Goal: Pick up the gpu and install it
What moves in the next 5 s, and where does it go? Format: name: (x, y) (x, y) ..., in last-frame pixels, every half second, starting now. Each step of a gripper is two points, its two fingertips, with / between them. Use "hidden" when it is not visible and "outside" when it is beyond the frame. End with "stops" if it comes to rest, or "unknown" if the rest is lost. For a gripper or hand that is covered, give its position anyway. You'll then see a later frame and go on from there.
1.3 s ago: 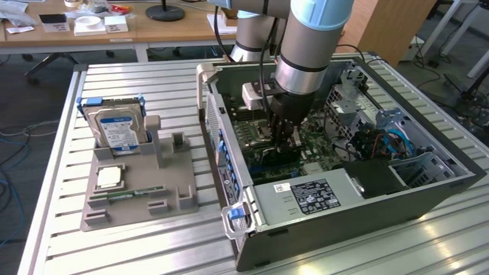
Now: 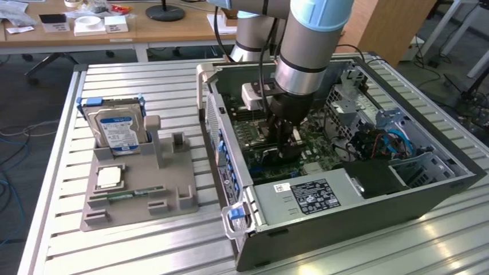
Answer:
gripper: (271, 142)/(278, 158) (271, 142)/(278, 159) (271, 140)/(279, 157) (272, 136)/(280, 153) (274, 132)/(282, 149) stops

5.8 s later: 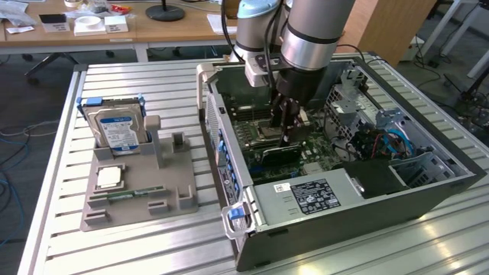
gripper: (274, 127)/(282, 144) (275, 126)/(283, 143) (275, 126)/(283, 143) (275, 126)/(283, 143) (275, 126)/(283, 143) (276, 131)/(280, 139) (278, 134)/(279, 136) stops

